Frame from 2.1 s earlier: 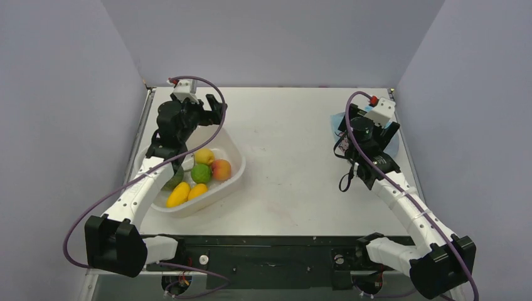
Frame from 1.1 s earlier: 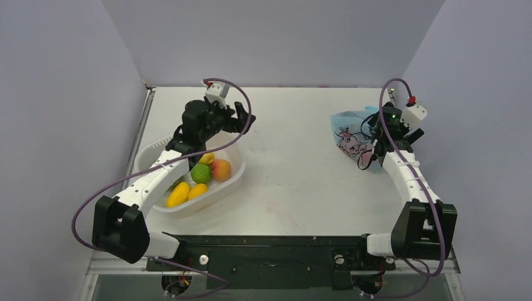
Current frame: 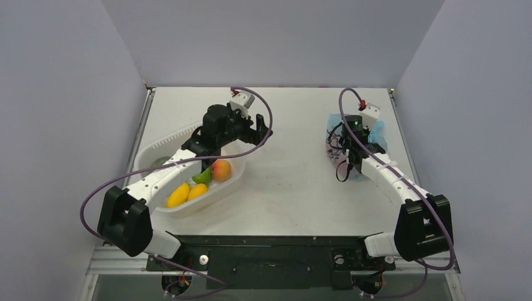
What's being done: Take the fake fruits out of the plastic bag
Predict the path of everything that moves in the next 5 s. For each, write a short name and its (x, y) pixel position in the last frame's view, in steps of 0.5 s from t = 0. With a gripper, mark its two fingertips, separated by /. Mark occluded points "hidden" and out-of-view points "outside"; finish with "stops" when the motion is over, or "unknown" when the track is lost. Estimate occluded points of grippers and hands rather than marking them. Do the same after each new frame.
light blue printed plastic bag: (355, 144) (322, 159) (308, 170) (299, 177) (297, 178) (296, 178) (297, 177) (298, 177) (298, 179) stops
robot's left gripper: (254, 123)/(272, 131) (260, 126)/(277, 136) (255, 130)/(273, 139) (237, 168)/(250, 172) (271, 209)/(284, 215) (297, 198)/(313, 206) (298, 176)/(314, 181) (302, 181)/(310, 183) (301, 192)/(301, 192) (308, 193)/(308, 193) (305, 197)/(305, 197)
robot's right gripper: (350, 137)/(350, 137) (304, 164)/(304, 164) (284, 179)/(284, 179) (267, 168)/(276, 169) (262, 166)/(271, 165) (299, 165)/(314, 164) (336, 164)/(346, 169) (320, 173)/(327, 178) (311, 181)/(320, 185) (310, 187)/(320, 192) (314, 191)/(314, 191)

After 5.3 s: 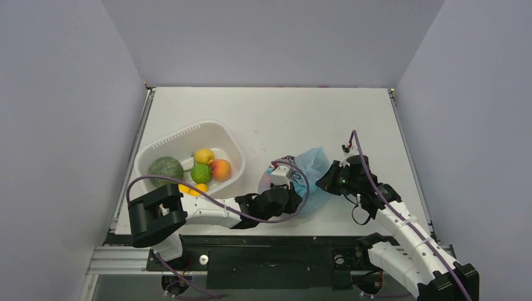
light blue printed plastic bag: (296, 182) (297, 183) (296, 184) (295, 184) (297, 183) (298, 183) (298, 183) (305, 183) (316, 184) stops
robot's left gripper: (301, 198)/(301, 198) (295, 204)/(295, 204) (294, 202)/(294, 202) (294, 202)/(294, 202) (293, 199)/(299, 200) (310, 175)/(321, 180) (304, 186)/(307, 188) (280, 192)/(280, 192) (269, 195)/(270, 196) (304, 187)/(314, 191) (305, 193)/(319, 203)
robot's right gripper: (316, 183)/(316, 183) (337, 161)/(337, 161) (324, 186)/(333, 187) (311, 196)/(317, 197) (317, 187)/(317, 187) (316, 187)/(316, 187) (316, 188)/(316, 188) (333, 174)/(333, 174) (344, 161)/(344, 161) (335, 164)/(335, 164) (335, 165)/(335, 165)

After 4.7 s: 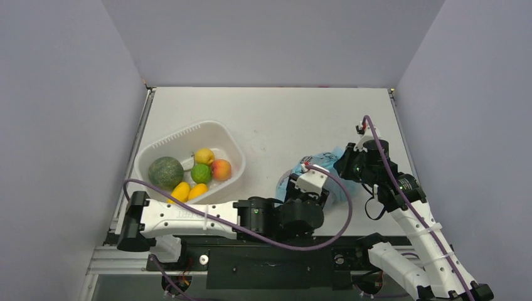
light blue printed plastic bag: (317, 184) (317, 184) (317, 184) (317, 184) (316, 185) (314, 190) (314, 190) (313, 189) (312, 172) (316, 133) (313, 113)
robot's left gripper: (307, 189)/(319, 196) (306, 200)/(320, 212) (307, 204)/(320, 220) (302, 195)/(316, 211) (277, 189)/(277, 189) (272, 192)/(272, 192) (278, 194)/(278, 194) (279, 195)/(279, 195) (275, 147)/(275, 147) (280, 83)/(280, 83) (270, 110)/(270, 110)
robot's right gripper: (334, 165)/(334, 165) (335, 166)/(335, 166) (335, 166)/(335, 166) (335, 166)/(335, 166) (335, 167)/(335, 167) (310, 179)/(323, 181) (308, 174)/(314, 180) (315, 172)/(317, 174) (324, 140)/(324, 140) (347, 86)/(347, 86) (336, 136)/(336, 136)

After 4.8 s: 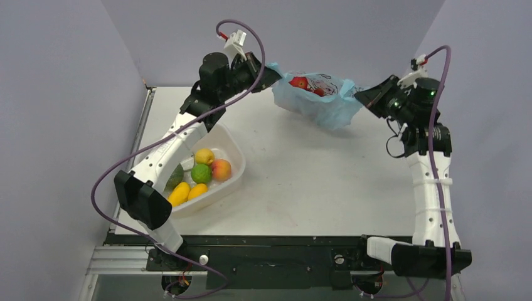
light blue printed plastic bag: (316, 98) (308, 145) (305, 148) (307, 150) (310, 153) (311, 155) (314, 161) (311, 160) (309, 160) (307, 160) (303, 156)
bunch of red fake fruits: (306, 89) hidden hidden hidden hidden hidden hidden hidden (289, 155) stops
robot's left gripper: (281, 75)/(281, 75) (252, 152)/(252, 152) (240, 144)/(256, 144) (265, 170)/(284, 177) (261, 175)/(284, 184) (274, 184)/(274, 184) (282, 163)/(282, 163) (280, 167)/(280, 167) (275, 163)/(275, 163) (272, 162)/(272, 162) (267, 162)/(267, 162)
robot's right gripper: (355, 95)/(355, 95) (328, 194)/(328, 194) (330, 181)/(330, 181) (330, 193)/(330, 193) (334, 198)/(334, 198) (338, 198)/(338, 198) (338, 216)/(339, 217) (335, 188)/(346, 194) (310, 176)/(330, 172) (317, 176)/(336, 172) (331, 169)/(331, 169)

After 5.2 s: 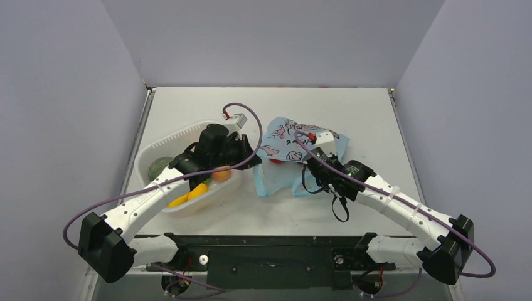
bunch of red fake fruits: (285, 154) hidden hidden hidden hidden (300, 158) (301, 159) hidden (301, 162) (304, 168) (303, 174)
robot's left gripper: (260, 160)/(260, 160) (256, 162)/(267, 165) (287, 191)/(290, 192) (289, 176)/(292, 177) (287, 166)/(295, 165) (286, 160)/(300, 159) (286, 156)/(297, 150) (288, 154)/(294, 149) (291, 146)/(291, 146) (290, 148)/(290, 148) (291, 152)/(291, 152)
robot's right gripper: (325, 173)/(325, 173) (322, 178)/(322, 178) (321, 179)/(321, 179) (323, 182)/(323, 182) (321, 183)/(321, 183) (320, 183)/(320, 183) (318, 184)/(318, 184) (317, 182)/(317, 182) (318, 182)/(318, 182) (322, 183)/(322, 183) (325, 181)/(325, 181)

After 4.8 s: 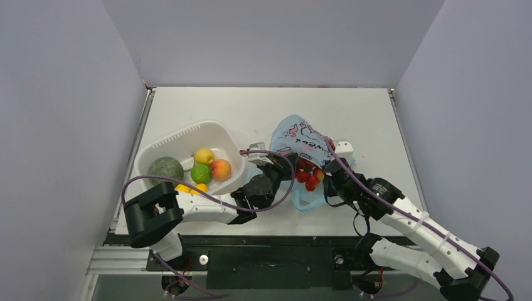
light blue printed plastic bag: (305, 159) (304, 160) (302, 160) (301, 160) (301, 160) (299, 162) (297, 165) (302, 169) (305, 172) stops
bunch of red fake fruits: (308, 173) (291, 177) (261, 167) (217, 163) (214, 174) (219, 174) stops
fake peach: (221, 170) (221, 170) (221, 170) hidden (228, 165) (225, 161) stops
robot's left gripper: (294, 152)/(294, 152) (280, 155)/(280, 155) (248, 139)/(249, 139) (206, 135)/(207, 135) (201, 150)/(220, 146) (237, 149)/(248, 146) (272, 178)/(281, 180) (296, 199)/(306, 204) (301, 189)/(312, 193) (308, 175)/(324, 177) (311, 167)/(329, 169)
robot's right gripper: (324, 181)/(324, 181) (327, 182)/(327, 182) (328, 182)/(328, 182) (328, 182)/(328, 182) (325, 183)/(325, 183) (300, 184)/(300, 184) (311, 202)/(311, 202) (329, 200)/(329, 200) stops

